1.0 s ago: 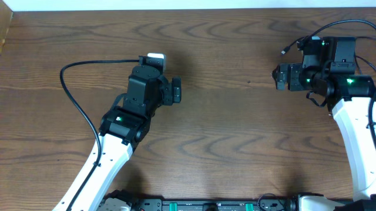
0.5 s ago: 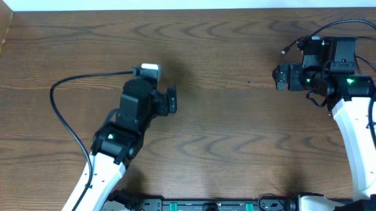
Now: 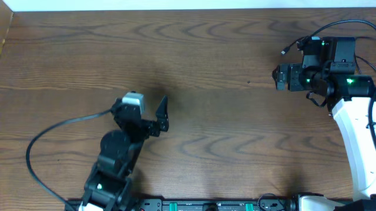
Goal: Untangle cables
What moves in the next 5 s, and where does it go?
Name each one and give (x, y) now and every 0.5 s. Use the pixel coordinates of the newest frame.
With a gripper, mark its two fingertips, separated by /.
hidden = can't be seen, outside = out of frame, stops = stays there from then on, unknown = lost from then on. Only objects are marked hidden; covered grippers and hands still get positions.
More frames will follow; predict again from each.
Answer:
robot's left gripper: (135, 92)/(165, 97) (118, 105)/(148, 109) (121, 115)/(149, 119) stops
robot's right gripper: (275, 73)/(305, 72) (275, 73)/(305, 72) (275, 73)/(305, 72) (275, 73)/(305, 72) (275, 73)/(305, 72) (275, 73)/(305, 72) (278, 73)/(310, 72) (278, 51)/(311, 47) (271, 89)/(302, 84) (268, 112)/(298, 107) (271, 124)/(301, 121)

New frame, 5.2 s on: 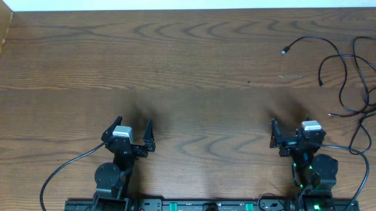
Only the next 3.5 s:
robot's right gripper: (275, 121)/(306, 119) (284, 117)/(317, 118) stops

